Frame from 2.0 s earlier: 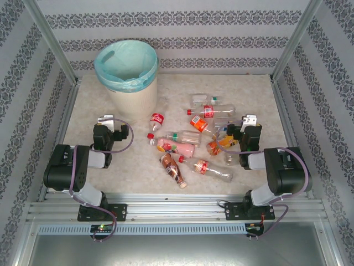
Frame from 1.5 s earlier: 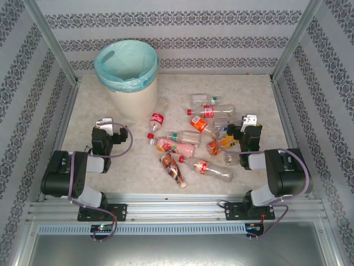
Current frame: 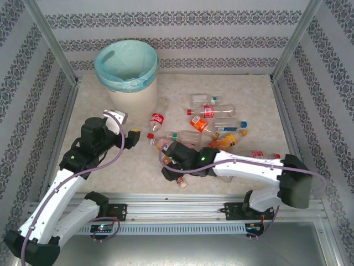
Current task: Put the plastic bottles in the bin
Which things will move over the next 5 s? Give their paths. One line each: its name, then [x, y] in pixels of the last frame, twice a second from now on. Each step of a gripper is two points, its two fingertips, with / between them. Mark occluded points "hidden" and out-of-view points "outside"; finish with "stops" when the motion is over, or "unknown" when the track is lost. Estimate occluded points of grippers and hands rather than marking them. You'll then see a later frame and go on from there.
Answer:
brown coffee bottle: [173, 170] [172, 170] [172, 170] [172, 167] [174, 151] [176, 136] [174, 129] [170, 127] [165, 128] [159, 119] [153, 101]
robot's left gripper: [120, 121]/[138, 130] [111, 122]/[131, 127] [108, 121]/[128, 126] [106, 121]/[127, 125] [117, 100]/[137, 109] [158, 110]/[160, 123] [163, 114]/[162, 128] [162, 113]/[163, 127] [163, 115]/[162, 127] [160, 113]/[160, 122] [148, 103]/[152, 110]
robot's right gripper: [166, 171]/[177, 164] [165, 171]/[177, 164] [166, 175]/[177, 168] [167, 175]/[175, 170] [167, 161]/[175, 156] [178, 140]/[185, 132] [170, 136]/[175, 129] [169, 135]/[173, 126] [160, 140]/[164, 131] [160, 140]/[166, 127] [174, 133]/[185, 118]

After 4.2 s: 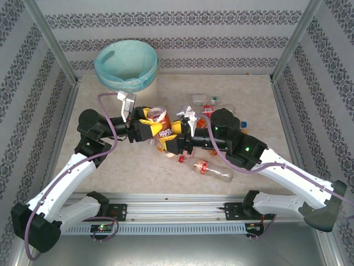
brown coffee bottle: [163, 129] [157, 111] [151, 94] [141, 50] [127, 49] [132, 57] [136, 68] hidden hidden hidden hidden
robot's left gripper: [163, 116]/[162, 125] [155, 110]/[156, 118] [146, 92]/[152, 99] [133, 41]/[143, 44] [118, 40]/[127, 39] [124, 47]/[131, 46] [128, 55]/[140, 54] [129, 47]/[141, 47] [122, 37]/[135, 37] [114, 52]/[129, 55] [128, 110]/[140, 117]
robot's right gripper: [160, 140]/[164, 131] [164, 138]/[171, 124] [180, 127]/[193, 113] [175, 122]/[189, 108] [175, 123]/[189, 109] [176, 123]/[190, 109] [175, 123]/[189, 110] [176, 123]/[190, 110] [176, 123]/[190, 110] [178, 126]/[191, 116] [171, 139]/[181, 129]

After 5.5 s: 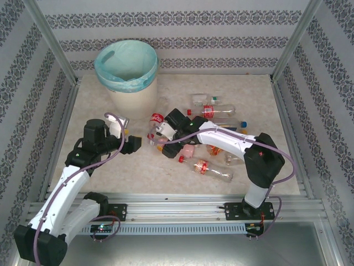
pink bottle with white cap: [173, 147] [173, 147] [173, 147] [173, 145] [174, 142] [177, 131] [180, 120] [176, 124] [170, 129] [168, 126] [159, 109]
clear bottle with green neck band: [185, 137] [186, 136] [187, 135] [188, 134] stops
robot's left gripper: [129, 132]/[142, 138] [124, 130]/[139, 136] [123, 129]/[139, 135] [122, 129]/[138, 135] [120, 127]/[136, 133] [120, 118]/[136, 126] [151, 109]/[159, 123] [164, 110]/[167, 125] [169, 114]/[172, 128] [170, 116]/[172, 127] [159, 100]/[165, 111]
robot's right gripper: [167, 152]/[174, 140] [168, 152]/[176, 140] [169, 152]/[176, 141] [169, 154]/[175, 144] [169, 149]/[174, 140] [169, 137]/[175, 128] [173, 126]/[178, 116] [169, 130]/[172, 120] [164, 139]/[166, 128] [163, 138]/[164, 127] [168, 129]/[176, 111]

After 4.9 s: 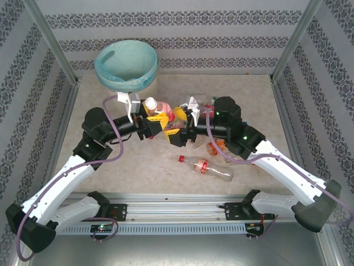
pink bottle with white cap: [164, 120] [136, 67] [122, 55] [124, 62] [129, 67] [131, 74] hidden [132, 76] stops
robot's left gripper: [163, 106]/[168, 117] [133, 47]/[149, 56] [110, 35]/[124, 37] [119, 54]/[131, 55] [118, 48]/[134, 49] [118, 49]/[134, 50] [121, 39]/[138, 43] [153, 94]/[166, 107] [152, 114]/[162, 129] [144, 120]/[157, 136] [144, 120]/[157, 137]
robot's right gripper: [164, 133]/[170, 116] [187, 118]/[201, 101] [182, 117]/[196, 102] [182, 120]/[195, 104] [181, 121]/[195, 105] [180, 121]/[194, 106] [187, 120]/[201, 111] [189, 138]/[205, 132] [186, 138]/[201, 133] [185, 140]/[200, 134] [184, 141]/[200, 135]

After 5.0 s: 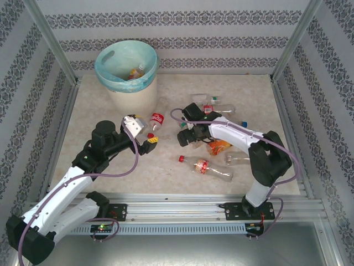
clear bottle with green neck band: [190, 133] [190, 132] [190, 130] [188, 125] [184, 115] [179, 114] [171, 116] [161, 107] [141, 82] [128, 65] [128, 68]
robot's left gripper: [144, 120]/[157, 137] [145, 121]/[158, 138] [145, 121]/[158, 138] [143, 113]/[158, 129] [153, 90]/[167, 99] [171, 95]/[175, 104] [170, 98]/[172, 105] [163, 99]/[165, 105] [133, 65]/[142, 69] [115, 44]/[125, 45] [122, 56]/[130, 57]
robot's right gripper: [184, 141]/[200, 135] [185, 141]/[201, 135] [186, 142]/[198, 137] [186, 137]/[196, 133] [184, 130]/[192, 123] [181, 131]/[185, 122] [174, 134]/[177, 124] [173, 132]/[179, 118] [179, 123]/[190, 108] [176, 127]/[186, 113] [177, 127]/[187, 113]

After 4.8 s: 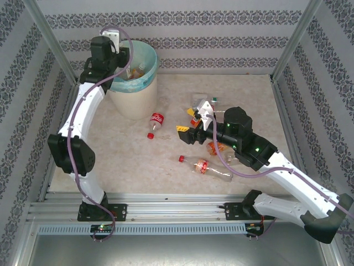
clear bottle with green neck band: [125, 66] [131, 70] [138, 73] stops
clear cola bottle with red cap: [207, 168] [207, 168] [207, 168] [207, 168] [207, 168] [207, 168] [207, 168] [207, 169] [206, 170] [203, 165] [200, 151]
robot's left gripper: [116, 49]/[124, 50] [123, 55]/[137, 57] [124, 53]/[138, 55] [121, 48]/[135, 50] [140, 73]/[155, 85] [166, 129]/[173, 147] [167, 129]/[174, 149] [167, 129]/[174, 149] [166, 129]/[173, 148] [165, 127]/[173, 147] [162, 119]/[173, 136]
robot's right gripper: [176, 127]/[187, 113] [176, 128]/[187, 114] [176, 129]/[186, 114] [177, 129]/[189, 115] [199, 151]/[213, 143] [205, 165]/[222, 160] [201, 167]/[219, 161] [198, 170]/[214, 163] [195, 174]/[209, 168] [196, 171]/[206, 167] [192, 158]/[201, 153]

